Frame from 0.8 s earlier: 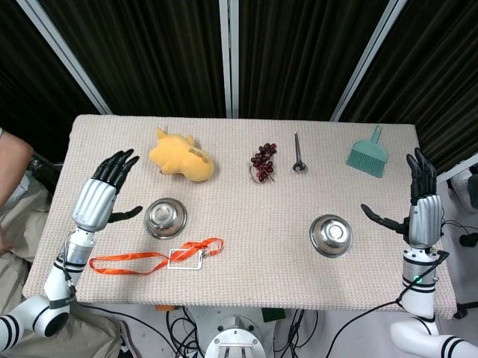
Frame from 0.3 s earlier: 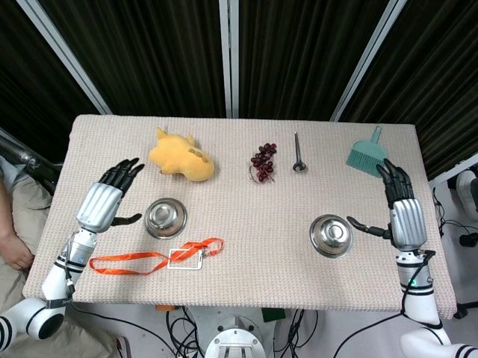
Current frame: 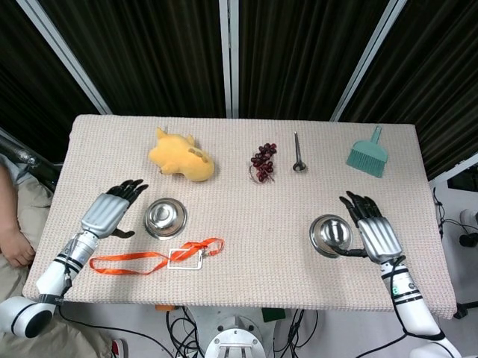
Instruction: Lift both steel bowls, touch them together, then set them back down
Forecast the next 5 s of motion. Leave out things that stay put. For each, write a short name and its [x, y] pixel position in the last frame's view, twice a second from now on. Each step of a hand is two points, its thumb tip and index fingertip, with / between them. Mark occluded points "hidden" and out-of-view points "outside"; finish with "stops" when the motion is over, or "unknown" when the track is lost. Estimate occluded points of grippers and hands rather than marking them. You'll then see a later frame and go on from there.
steel bowl: [165, 218] [165, 218] [165, 218] [166, 218] [167, 218] [168, 213] [159, 186] [149, 146] [178, 150] [202, 151] [200, 151]
steel bowl: [331, 236] [331, 236] [331, 236] [331, 236] [331, 236] [331, 233] [329, 211] [302, 172] [236, 157] [229, 147] [238, 145]
left robot hand: [134, 233]/[148, 186] [147, 234]/[163, 189] [156, 235]/[175, 192] [160, 235]/[181, 195] [161, 234]/[181, 198] [162, 230]/[177, 197] [158, 207]/[160, 167] [155, 170]/[143, 125] [184, 174]/[177, 128] [205, 177]/[199, 127] [202, 175]/[196, 128]
right robot hand: [333, 248]/[340, 197] [325, 256]/[330, 210] [322, 257]/[325, 215] [324, 255]/[322, 214] [326, 254]/[323, 216] [326, 250]/[326, 215] [320, 230]/[329, 193] [294, 194]/[302, 150] [237, 177]/[238, 133] [230, 166]/[231, 124] [239, 163]/[240, 122]

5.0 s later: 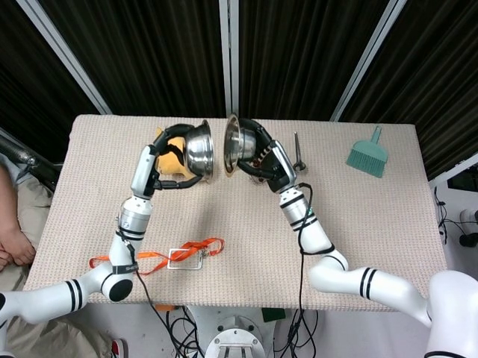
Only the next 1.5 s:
steel bowl: [200, 151] [208, 152] [176, 181] [150, 218]
steel bowl: [238, 145] [225, 151] [278, 162] [334, 222]
left robot hand: [202, 175]/[196, 128] [208, 177]/[203, 128] [173, 202]/[171, 160] [145, 233]/[155, 198]
right robot hand: [239, 163]/[240, 122] [223, 170]/[223, 128] [271, 182]/[278, 140] [327, 242]/[334, 204]

